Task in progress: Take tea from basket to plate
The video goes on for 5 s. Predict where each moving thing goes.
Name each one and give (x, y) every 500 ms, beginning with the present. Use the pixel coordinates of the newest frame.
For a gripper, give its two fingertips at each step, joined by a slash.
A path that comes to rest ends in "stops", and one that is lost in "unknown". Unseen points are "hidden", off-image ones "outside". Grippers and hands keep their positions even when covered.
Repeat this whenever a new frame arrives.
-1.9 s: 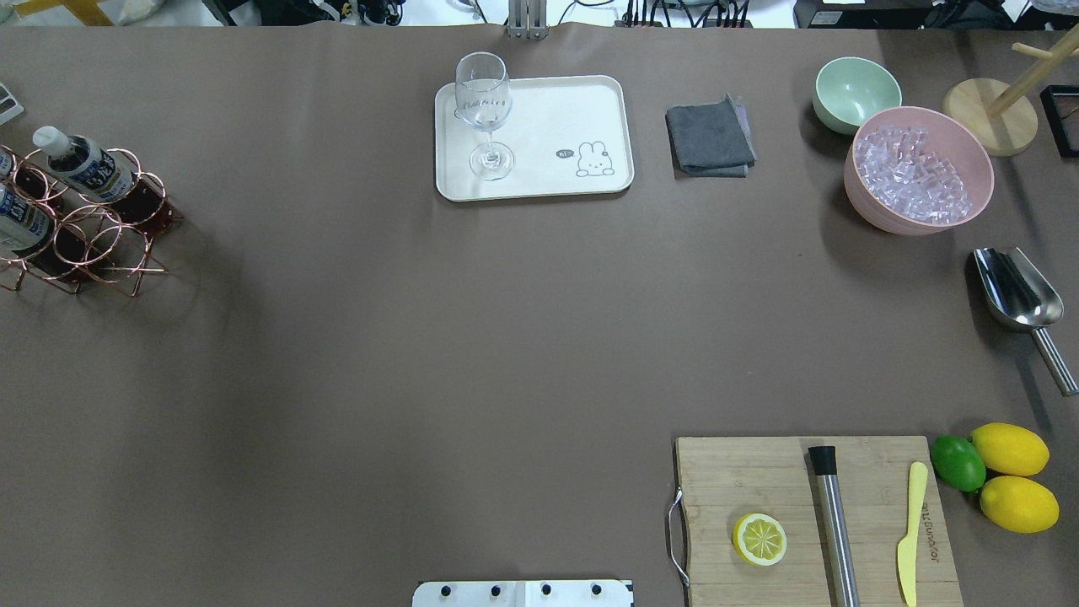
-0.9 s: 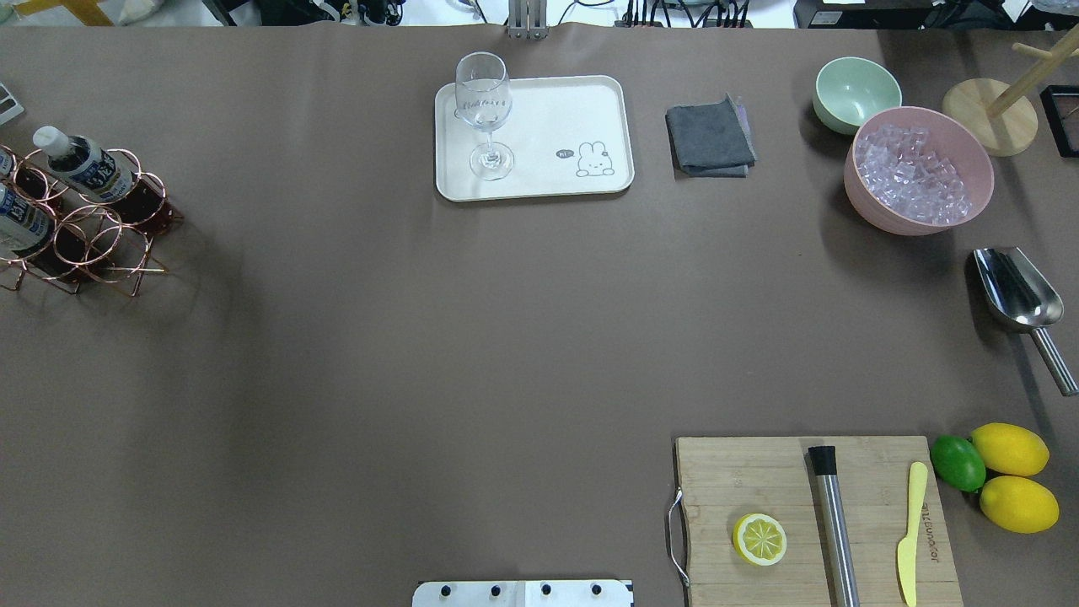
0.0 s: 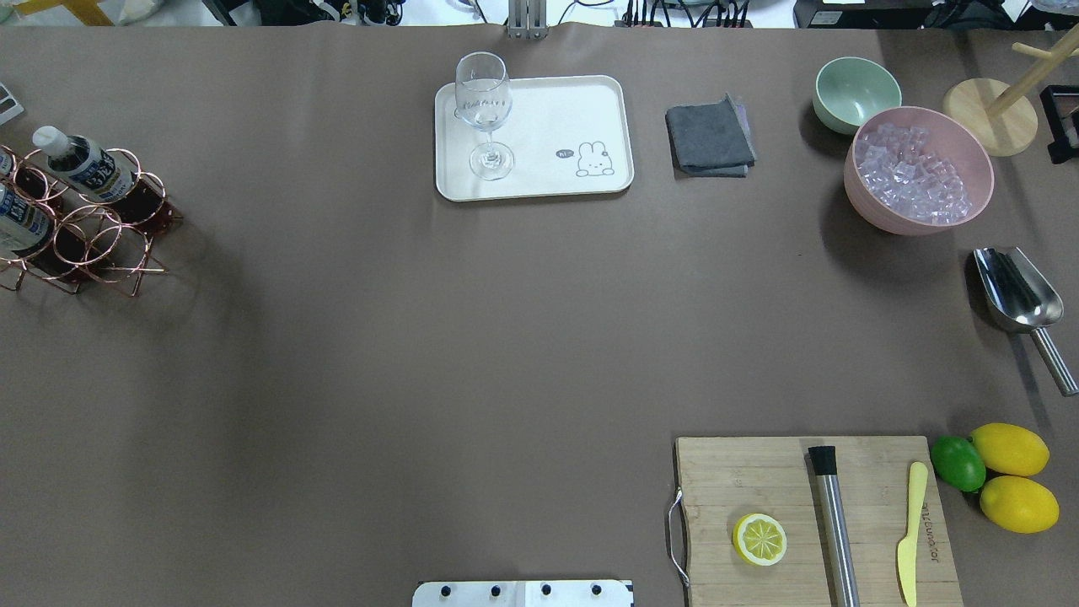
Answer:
copper wire basket: (64, 216) (64, 216) (62, 218) (59, 217) (59, 217) (83, 206) (108, 201) (129, 203) (149, 206) (276, 247) (334, 281)
white-capped tea bottle: (106, 180) (106, 181) (105, 184) (101, 182) (101, 179) (128, 168) (161, 161) (190, 160) (220, 159) (349, 196) (408, 230)
white-capped tea bottle: (24, 226) (24, 227) (22, 231) (20, 233) (19, 231) (46, 220) (76, 215) (101, 215) (127, 216) (264, 259) (328, 297)
white-capped tea bottle: (8, 172) (8, 173) (7, 176) (4, 177) (3, 176) (23, 161) (45, 151) (65, 150) (85, 148) (206, 195) (259, 234)
robot's left gripper: outside outside outside outside outside outside outside (47, 95)/(42, 111) (136, 117)/(132, 134) (224, 136)/(223, 153) (293, 164)/(292, 181)
robot's right gripper: (1054, 160)/outside (952, 161)/(1012, 156) (903, 150)/(956, 141) (889, 135)/(940, 125) (888, 135)/(938, 125) (887, 136)/(937, 126) (886, 134)/(937, 124) (885, 132)/(936, 122) (881, 127)/(932, 116) (877, 119)/(927, 108) (860, 111)/(906, 97)

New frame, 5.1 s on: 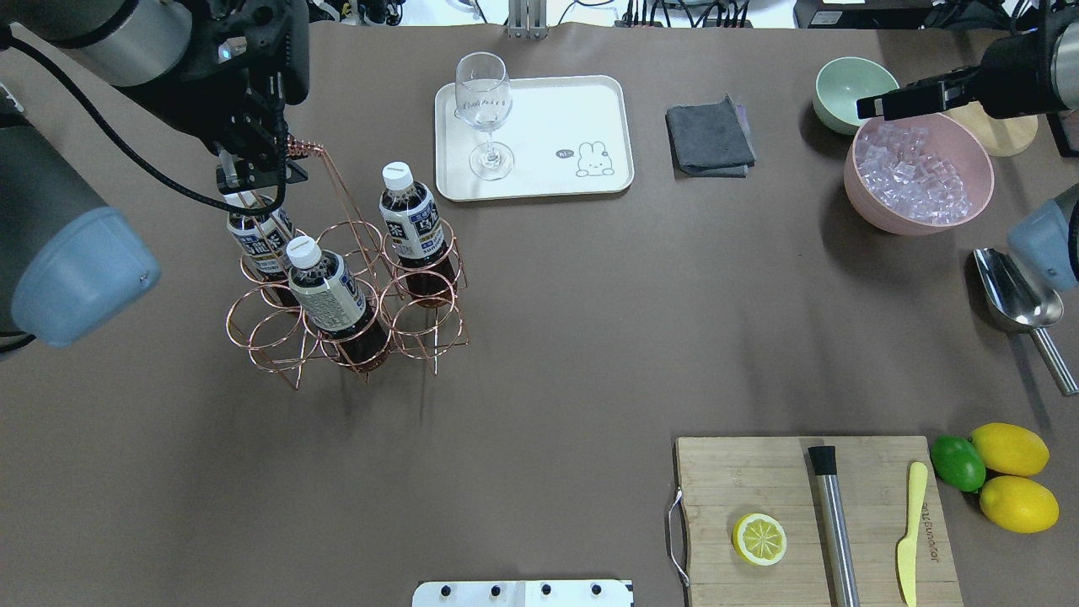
copper wire basket: (344, 287) (368, 296) (431, 318) (484, 327) (511, 336) (524, 336) (513, 349) (497, 348) (500, 352) stops
white-capped tea bottle: (418, 236) (442, 241) (503, 264) (551, 274) (575, 286) (583, 284) (574, 298) (561, 297) (563, 302) stops
white-capped tea bottle: (339, 303) (365, 311) (430, 340) (480, 354) (506, 363) (519, 360) (508, 377) (494, 376) (496, 380) stops
white-capped tea bottle: (268, 241) (290, 252) (350, 280) (400, 292) (423, 300) (433, 299) (425, 312) (415, 309) (416, 315) stops
robot's left gripper: (305, 167)/(305, 185) (387, 193)/(389, 211) (461, 227)/(463, 246) (507, 266)/(510, 285) (507, 270)/(510, 289) (502, 272)/(505, 291) stops
robot's right gripper: (856, 110)/(902, 94) (834, 98)/(878, 78) (828, 100)/(867, 74) (786, 99)/(823, 77) (735, 112)/(772, 95) (664, 147)/(704, 125) (629, 153)/(675, 122) (579, 197)/(629, 161) (548, 234)/(600, 195) (536, 253)/(588, 214) (533, 262)/(585, 222)

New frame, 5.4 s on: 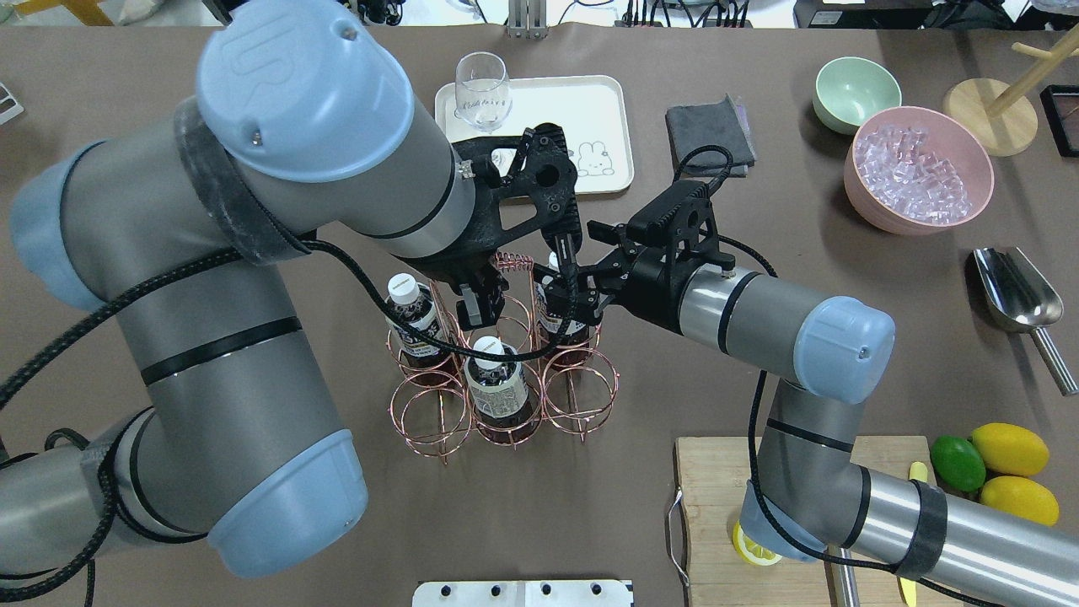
copper wire basket: (502, 359) (502, 359) (502, 359) (502, 357) (500, 359) (496, 362) (493, 363) (496, 360) (504, 354) (491, 345) (419, 297)
white-capped tea bottle: (565, 309) (566, 307) (566, 304) (564, 297) (565, 297) (569, 300) (576, 302) (589, 292) (613, 250) (634, 191) (631, 132)
white-capped tea bottle: (497, 384) (497, 384) (497, 384) (499, 384) (497, 386) (491, 392) (488, 395) (491, 391) (503, 383) (487, 374) (412, 321)
white-capped tea bottle: (418, 322) (418, 322) (418, 322) (416, 323) (416, 323) (414, 322) (412, 322) (413, 324) (416, 329) (402, 316) (337, 261)
robot's left gripper: (496, 274)/(499, 293) (496, 275)/(498, 293) (495, 274)/(497, 293) (494, 274)/(497, 292) (493, 274)/(496, 293) (491, 274)/(493, 293) (488, 275)/(491, 293) (487, 275)/(489, 293) (485, 274)/(488, 292) (471, 260)/(474, 279) (413, 199)/(415, 218)
robot's right gripper: (531, 268)/(583, 229) (535, 262)/(572, 235) (543, 254)/(563, 240) (541, 251)/(560, 237) (544, 249)/(564, 235) (551, 248)/(571, 233) (567, 255)/(587, 239) (579, 249)/(599, 232) (609, 189)/(630, 173) (643, 118)/(664, 103) (663, 44)/(684, 31)

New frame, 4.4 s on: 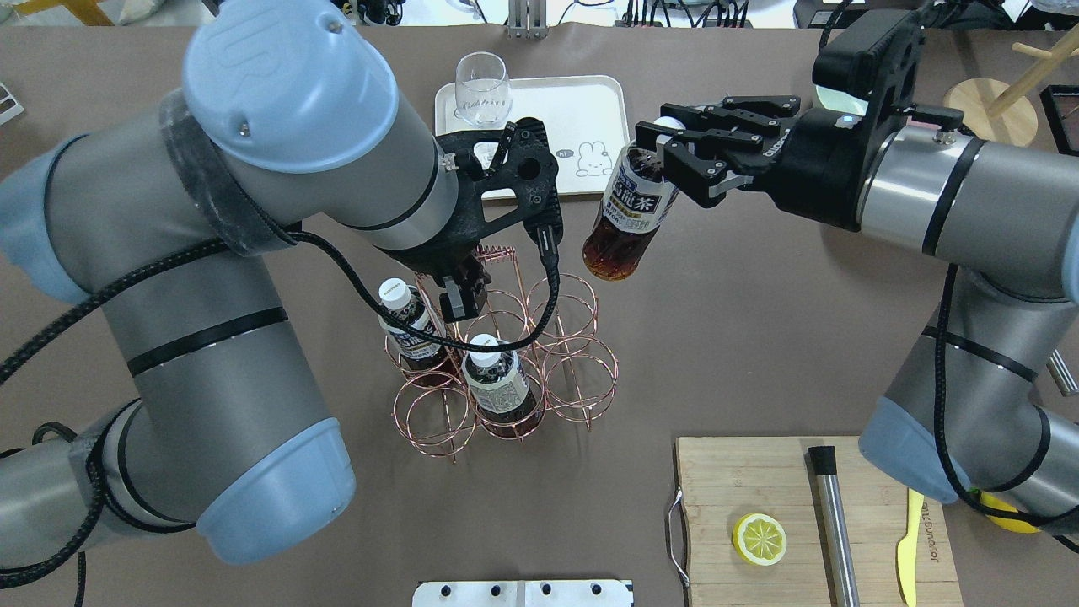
copper wire basket: (502, 352) (431, 305) (360, 257) (266, 209) (164, 188) (94, 205) (64, 215) (35, 223) (29, 203) (34, 204) (39, 206)
white-capped tea bottle: (634, 201) (632, 142) (630, 83) (609, 69) (591, 87) (584, 97) (583, 104) stops
white-capped tea bottle: (499, 383) (424, 330) (349, 276) (247, 226) (131, 206) (54, 225) (29, 238) (5, 250) (0, 227) stops
white-capped tea bottle: (413, 325) (348, 270) (283, 215) (183, 162) (73, 144) (7, 158) hidden hidden hidden hidden hidden
robot's left gripper: (477, 267)/(480, 286) (426, 211)/(427, 230) (316, 138)/(317, 156) (146, 80)/(145, 98) outside outside outside outside outside outside outside
robot's right gripper: (637, 129)/(658, 114) (663, 55)/(684, 41) outside (599, 4)/outside (574, 30)/(594, 20) (572, 46)/(591, 36) (569, 54)/(590, 44) (555, 65)/(608, 38) (552, 43)/(609, 14) (654, 43)/(720, 17) (851, 87)/(928, 77)

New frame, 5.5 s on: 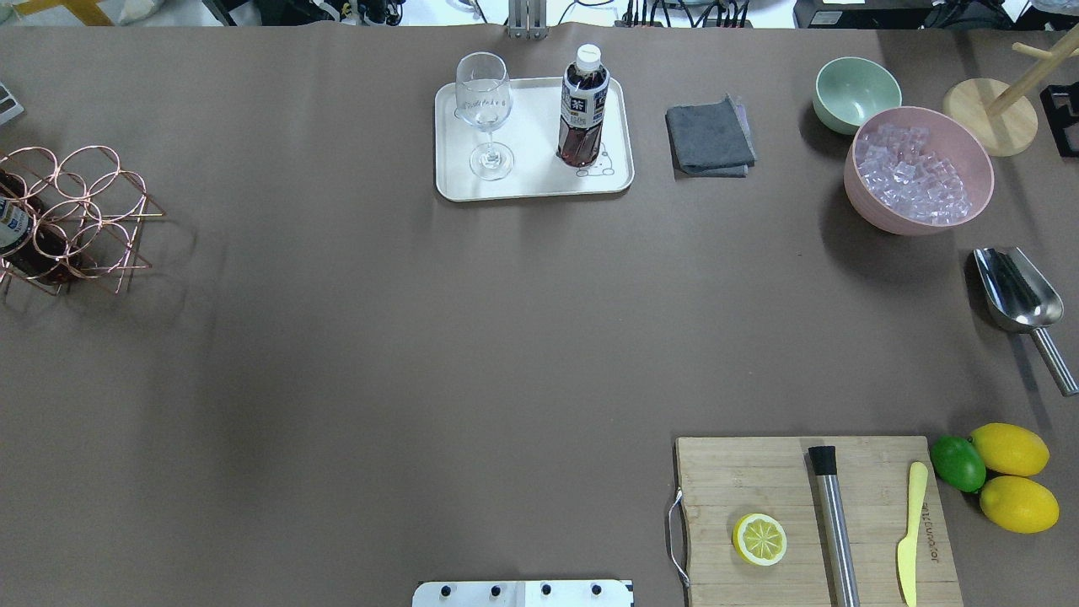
copper wire basket: (42, 209) (53, 200) (60, 196) (66, 204) stops
white-capped tea bottle: (12, 224) (29, 216) (36, 213) (41, 224) stops
robot's right gripper: (1058, 123)/outside outside outside outside outside outside stops

